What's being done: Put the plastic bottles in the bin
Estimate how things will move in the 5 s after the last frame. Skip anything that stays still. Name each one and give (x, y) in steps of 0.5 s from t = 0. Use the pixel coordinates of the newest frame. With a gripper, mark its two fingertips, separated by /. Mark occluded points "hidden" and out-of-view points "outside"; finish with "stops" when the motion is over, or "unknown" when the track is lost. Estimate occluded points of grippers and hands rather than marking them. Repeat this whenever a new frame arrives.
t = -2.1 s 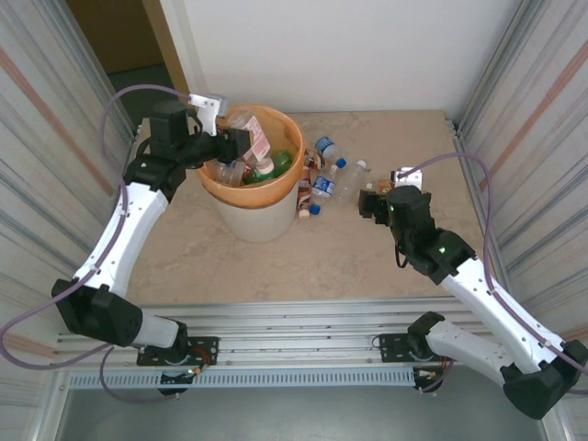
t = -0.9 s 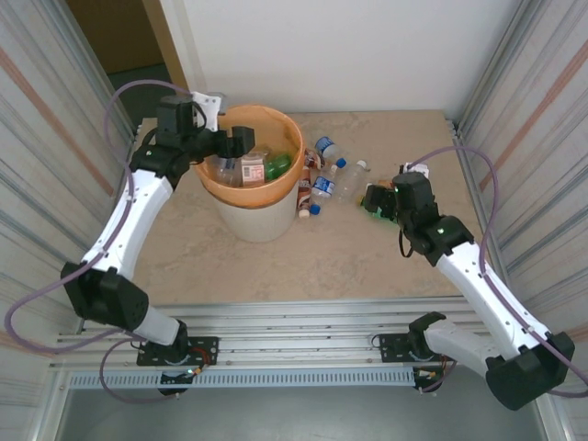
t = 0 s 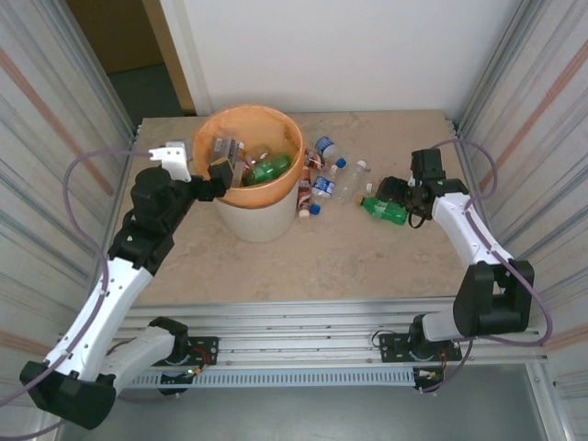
green bottle with yellow cap: (382, 209) (383, 210) (383, 211) (382, 213) (373, 219) (368, 222) (368, 220) (369, 194) (356, 143) (302, 113) (263, 121)
robot's left gripper: (189, 160)/(225, 160) (160, 173)/(197, 166) (157, 176)/(192, 167) (158, 178)/(193, 168) (161, 176)/(195, 166) (161, 176)/(194, 166) (161, 176)/(195, 166) (162, 175)/(196, 165) (167, 174)/(200, 165) (176, 175)/(208, 167) (179, 174)/(211, 167)
robot's right gripper: (384, 194)/(414, 205) (375, 190)/(405, 198) (369, 194)/(398, 200) (367, 198)/(395, 204) (359, 211)/(381, 215) (355, 220)/(376, 222) (356, 222)/(374, 223) (357, 196)/(377, 196) (342, 147)/(363, 146) (288, 117)/(308, 113) (252, 127)/(270, 121)

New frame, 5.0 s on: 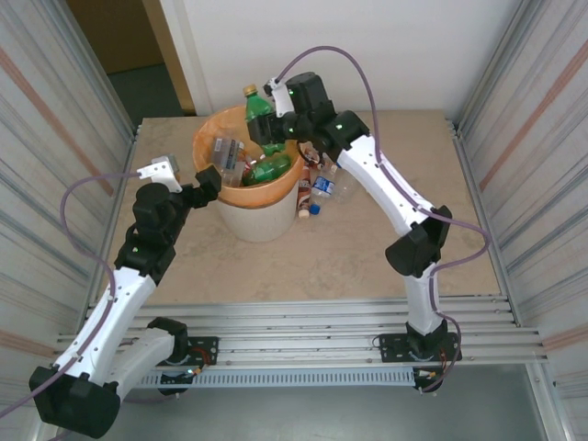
green bottle with yellow cap: (263, 121) (259, 137) (255, 152) (252, 164) stops
robot's right gripper: (252, 127)/(270, 121) (251, 143)/(271, 135) (245, 148)/(269, 137) (257, 136)/(288, 122) (330, 127)/(364, 125) (371, 148)/(401, 153) (372, 165)/(400, 170) (372, 172)/(400, 178) (371, 187)/(397, 194) (371, 195)/(391, 200) (372, 198)/(387, 201)

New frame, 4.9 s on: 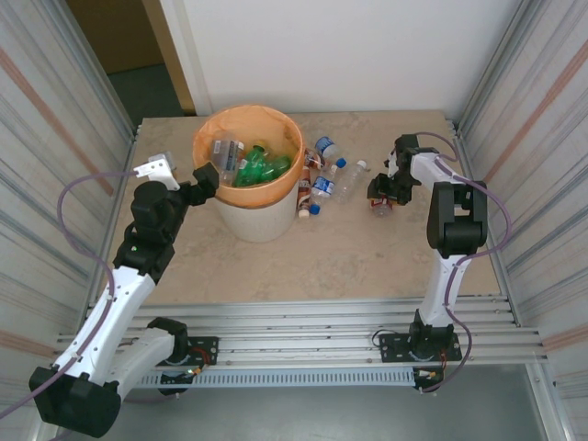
tea bottle with red and gold label: (381, 197) (380, 198) (379, 164) (333, 133) (289, 113) (262, 125) (245, 137) (241, 153) (239, 163) stops
robot's right gripper: (372, 198)/(387, 202) (372, 200)/(387, 203) (371, 170)/(387, 172) (334, 129)/(350, 128) (275, 118)/(290, 116) (246, 127)/(261, 127) (237, 139)/(260, 140) (239, 139)/(265, 139) (264, 118)/(299, 113) (333, 128)/(368, 132) (352, 154)/(382, 165)

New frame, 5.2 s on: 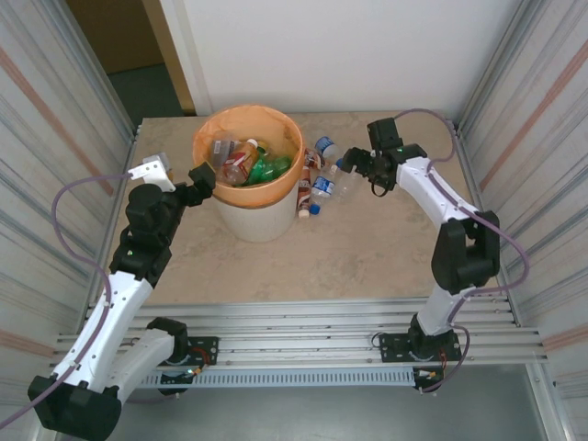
clear bottle with white cap: (349, 182) (351, 182) (353, 183) (354, 183) (357, 178) (359, 162) (341, 149) (302, 147) (273, 148) (263, 136) (250, 125)
robot's left gripper: (172, 172)/(204, 163) (171, 172)/(204, 163) (171, 172)/(203, 163) (171, 172)/(203, 163) (170, 172)/(202, 163) (172, 169)/(204, 161) (198, 147)/(228, 147) (255, 137)/(280, 147) (271, 135)/(288, 143) (269, 127)/(283, 134) (244, 110)/(263, 116)
robot's right gripper: (348, 166)/(377, 178) (339, 174)/(366, 185) (342, 181)/(363, 191) (344, 186)/(359, 193) (348, 189)/(362, 195) (350, 168)/(365, 174) (338, 155)/(355, 158) (296, 161)/(311, 155) (269, 165)/(283, 154) (262, 164)/(287, 145) (287, 161)/(321, 143)

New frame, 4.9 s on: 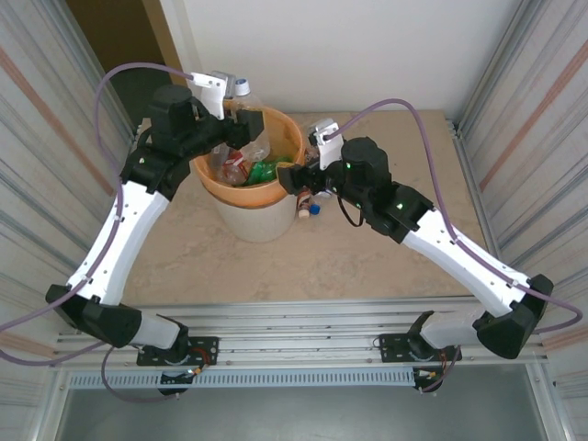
clear bottle with white cap: (250, 121) (253, 140) (254, 147) (265, 151) stops
robot's left gripper: (245, 107)/(263, 113) (248, 126)/(266, 131) (247, 133)/(269, 137) (236, 129)/(261, 134) (232, 125)/(254, 130) (249, 143)/(264, 147) (241, 144)/(257, 148) (238, 134)/(258, 140) (218, 135)/(247, 141) (213, 146)/(246, 151) (213, 147)/(246, 151)
robot's right gripper: (282, 163)/(316, 144) (297, 158)/(333, 145) (319, 153)/(355, 148) (322, 152)/(358, 149) (328, 156)/(362, 157) (329, 152)/(361, 157) (323, 162)/(352, 169) (318, 173)/(346, 181) (315, 172)/(342, 181) (317, 180)/(339, 187) (320, 188)/(341, 194)

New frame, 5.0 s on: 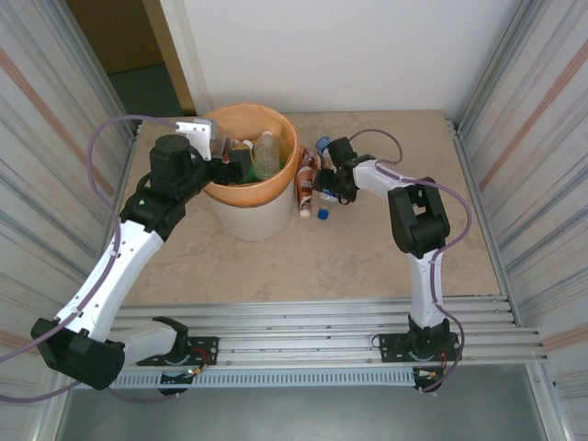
water bottle with blue label: (327, 194) (328, 196) (325, 191) (318, 181) (311, 170) (301, 165) (295, 162) (289, 151) (235, 118) (240, 118) (250, 121)
robot's left gripper: (213, 147)/(246, 151) (214, 149)/(247, 152) (214, 149)/(246, 152) (222, 150)/(251, 154) (255, 144)/(280, 154) (289, 145)/(306, 158) (293, 146)/(302, 152) (287, 136)/(297, 142) (226, 104)/(237, 106) (223, 105)/(231, 100) (243, 111)/(250, 106)
robot's right gripper: (320, 188)/(341, 194) (320, 195)/(339, 200) (326, 199)/(342, 203) (330, 178)/(348, 180) (307, 168)/(326, 162) (287, 171)/(305, 160) (284, 167)/(303, 155) (284, 173)/(317, 152) (310, 167)/(347, 151) (311, 168)/(349, 156) (316, 165)/(354, 156)

